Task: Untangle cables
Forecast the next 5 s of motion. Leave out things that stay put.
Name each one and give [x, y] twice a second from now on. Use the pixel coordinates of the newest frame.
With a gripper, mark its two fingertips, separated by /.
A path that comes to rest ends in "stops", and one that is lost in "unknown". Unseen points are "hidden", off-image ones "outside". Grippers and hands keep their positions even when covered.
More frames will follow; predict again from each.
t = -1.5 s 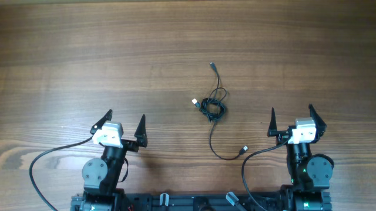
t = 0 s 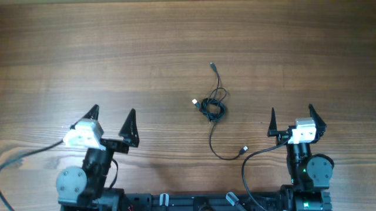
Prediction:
tangled black USB cables: [215, 110] [214, 110] [213, 110] [209, 109] [198, 109] [187, 108] [178, 92] [175, 82] [178, 87] [181, 93] [184, 97]
robot's left gripper: [98, 104]/[132, 108] [145, 69]/[175, 74] [195, 83]/[216, 92] [191, 102]/[191, 102] [158, 82]/[182, 92] [159, 103]/[175, 92] [164, 105]/[165, 105] [152, 75]/[153, 75] [157, 77]/[157, 77] [166, 78]/[166, 78] [173, 84]/[173, 84]
robot's right gripper: [273, 109]/[308, 105] [274, 109]/[309, 105] [274, 109]/[309, 105] [274, 109]/[309, 105] [274, 109]/[309, 105] [274, 109]/[309, 105] [274, 109]/[309, 105] [263, 111]/[291, 105] [254, 114]/[268, 115] [245, 81]/[252, 74] [194, 104]/[200, 98]

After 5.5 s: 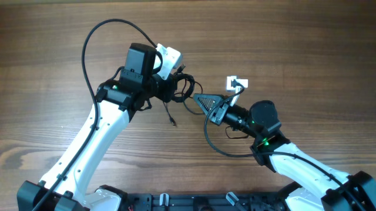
tangled black USB cables: [184, 91] [189, 94] [199, 102] [185, 86] [170, 76] [193, 77] [171, 71] [179, 79] [186, 89] [193, 98] [208, 115]
robot's left gripper: [174, 79]/[175, 79] [184, 81]/[184, 81] [199, 87]/[200, 87] [182, 76]/[182, 76] [151, 64]/[151, 64] [198, 76]/[198, 76] [151, 56]/[151, 56] [173, 67]/[173, 67] [189, 80]/[189, 80] [184, 84]/[184, 84] [212, 115]/[212, 115]
robot's right gripper: [195, 95]/[195, 95] [198, 91]/[198, 92] [205, 92]/[205, 92] [208, 81]/[217, 92] [190, 99]/[202, 101] [186, 102]/[191, 102] [188, 115]/[199, 113] [196, 89]/[204, 97] [195, 87]/[203, 92] [220, 100]/[228, 81] [218, 116]/[220, 99]

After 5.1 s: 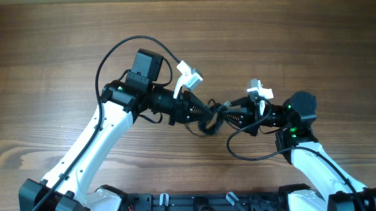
tangled black USB cables: [211, 118] [219, 97] [221, 94] [206, 85] [203, 80] [203, 76] [213, 81] [225, 89] [198, 80] [194, 91] [198, 99]
robot's left gripper: [212, 115]/[212, 115] [187, 89]/[210, 86] [209, 91]/[222, 86] [191, 74]/[191, 74] [191, 70]/[192, 70] [190, 66]/[190, 66] [205, 75]/[205, 75] [222, 87]/[222, 88] [191, 69]/[191, 70] [191, 93]/[192, 93] [197, 96]/[197, 96]
robot's right gripper: [219, 112]/[219, 110] [231, 85]/[231, 85] [234, 81]/[234, 82] [227, 88]/[236, 89] [208, 108]/[212, 103] [209, 107]/[209, 107] [219, 83]/[219, 83] [225, 77]/[226, 78] [223, 78]/[226, 85] [222, 80]/[236, 69] [218, 97]/[228, 80]

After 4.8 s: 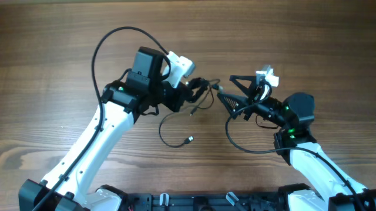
tangled black USB cables: [195, 101] [202, 97] [191, 94] [193, 103] [202, 114] [205, 119] [206, 119] [210, 109] [207, 96] [197, 86] [197, 82]
robot's left gripper: [190, 92]/[191, 92] [201, 86]/[201, 86] [186, 63]/[186, 63] [194, 74]/[195, 74] [206, 89]/[206, 89] [205, 88]/[205, 88] [214, 94]/[217, 101] [204, 87]/[208, 92] [201, 78]/[213, 80] [226, 81]/[227, 81] [193, 73]/[193, 74]
robot's right gripper: [219, 93]/[231, 77] [217, 107]/[221, 98] [219, 111]/[220, 110] [216, 103]/[228, 89] [215, 109]/[222, 89] [224, 108]/[230, 87] [222, 103]/[222, 102] [223, 100]/[223, 98] [238, 76]/[238, 77] [238, 77]/[238, 78] [229, 82]/[235, 78]

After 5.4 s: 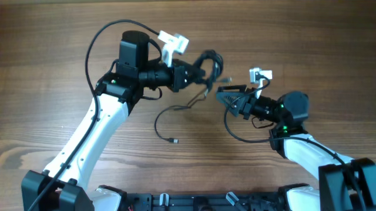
tangled black USB cables: [202, 82] [184, 67] [190, 70] [193, 78] [197, 86] [187, 76] [176, 72] [174, 73] [187, 76] [199, 80] [196, 79]
robot's left gripper: [203, 72]/[203, 72] [185, 57]/[186, 56] [189, 61]/[190, 61] [195, 63]/[195, 64] [194, 71]/[195, 72] [171, 51]/[171, 51] [165, 55]/[165, 55] [164, 60]/[164, 60] [175, 62]/[176, 62] [196, 69]/[196, 69] [199, 69]/[199, 70]
robot's right gripper: [216, 95]/[219, 89] [183, 100]/[198, 86] [194, 89]/[194, 89] [186, 93]/[187, 93] [200, 91]/[200, 91] [205, 70]/[229, 55] [189, 83]/[203, 62] [182, 82]/[182, 82] [202, 76]/[202, 76] [203, 87]/[203, 87] [200, 77]/[200, 77]

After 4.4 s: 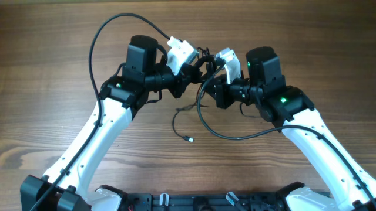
tangled black USB cables: [200, 81] [196, 79] [193, 77] [191, 79] [201, 89] [211, 104] [216, 104] [223, 92] [233, 81] [238, 77] [231, 74]
robot's left gripper: [199, 72]/[199, 72] [199, 68]/[199, 69] [202, 79]/[202, 79] [181, 68]/[182, 68] [194, 87]/[194, 87] [211, 100]/[211, 101] [217, 108]/[217, 108] [216, 89]/[217, 89] [223, 86]/[223, 87] [237, 102]/[237, 102] [218, 96]/[218, 96]
robot's right gripper: [202, 86]/[203, 86] [199, 78]/[199, 78] [196, 67]/[199, 65] [217, 75]/[234, 58] [209, 69]/[221, 39] [213, 81]/[221, 56] [203, 86]/[204, 62] [228, 40]/[246, 29] [253, 40]/[253, 40] [225, 26]/[226, 25] [278, 29]/[303, 35]

